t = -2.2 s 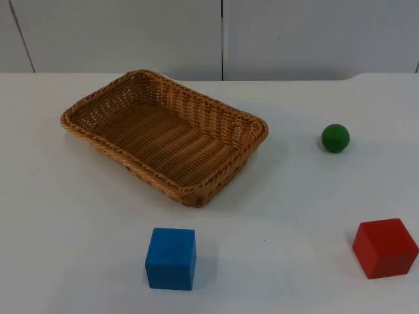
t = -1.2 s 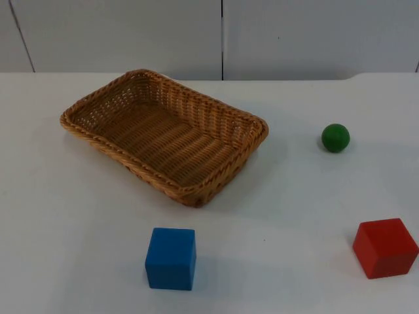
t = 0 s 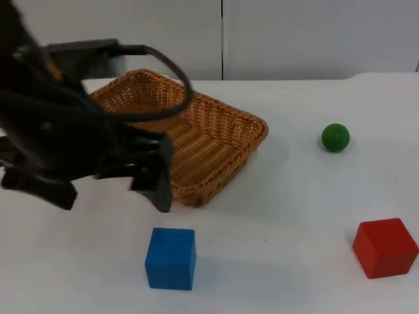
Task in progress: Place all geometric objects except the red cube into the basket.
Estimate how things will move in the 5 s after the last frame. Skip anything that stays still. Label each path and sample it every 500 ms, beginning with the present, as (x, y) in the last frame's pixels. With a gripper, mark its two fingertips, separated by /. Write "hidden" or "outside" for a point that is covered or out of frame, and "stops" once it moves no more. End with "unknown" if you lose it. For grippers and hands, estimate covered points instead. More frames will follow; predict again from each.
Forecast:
blue cube: (171, 258) (171, 258) (171, 258) (169, 260) (151, 241) (143, 179) (139, 107) (130, 109) (143, 117) (148, 118) (148, 118)
robot's left gripper: (78, 201)/(153, 202) (119, 232)/(190, 234) (135, 256)/(202, 256) (155, 256)/(192, 255) (139, 236)/(175, 246) (123, 172)/(154, 187) (131, 97)/(159, 105) (125, 100)/(150, 104) (132, 109)/(174, 110) (119, 21)/(171, 18) outside

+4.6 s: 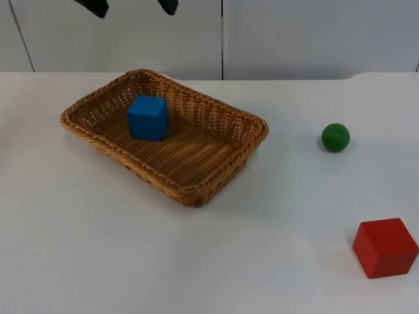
green ball: (335, 138) (335, 138) (335, 138) (335, 138) (335, 138) (335, 138) (335, 138) (335, 138) (362, 78) (377, 32) (306, 59)
robot's left gripper: (112, 12)/(165, 9) (57, 1)/(122, 1) outside/(30, 117) outside outside stops
robot's right gripper: outside outside outside outside outside (396, 101)/outside (310, 122)/(357, 111) (306, 143)/(346, 133) (328, 128)/(349, 122) (371, 32)/(399, 24) (287, 49)/(311, 39)

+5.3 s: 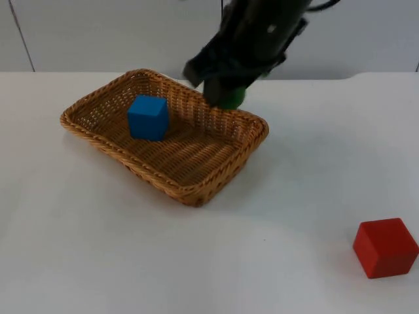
green ball: (229, 94) (199, 126) (198, 162) (184, 169) (166, 165) stops
robot's right gripper: (211, 97)/(234, 85) (183, 130)/(204, 119) (181, 151)/(206, 137) (177, 106)/(209, 91) outside outside outside outside outside outside outside

